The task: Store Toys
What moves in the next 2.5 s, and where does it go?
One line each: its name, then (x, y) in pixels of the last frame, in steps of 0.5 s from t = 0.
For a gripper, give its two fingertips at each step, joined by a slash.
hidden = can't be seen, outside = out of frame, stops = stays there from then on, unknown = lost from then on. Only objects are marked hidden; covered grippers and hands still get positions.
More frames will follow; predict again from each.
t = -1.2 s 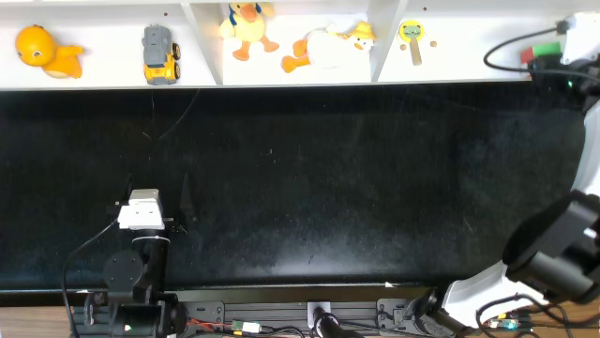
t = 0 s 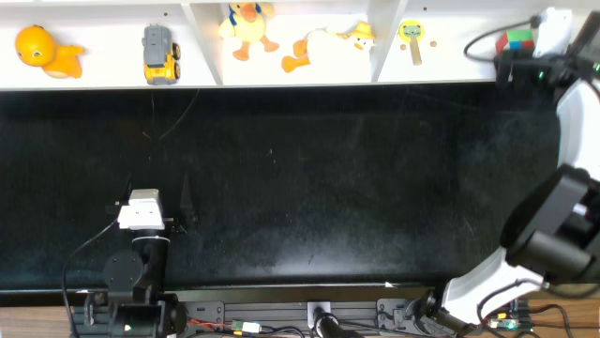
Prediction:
robot's right gripper: (498, 65)/(545, 59) (461, 87)/(513, 80) (408, 151)/(459, 142) (410, 173)/(460, 169) (414, 170)/(467, 166) (413, 170)/(467, 166)

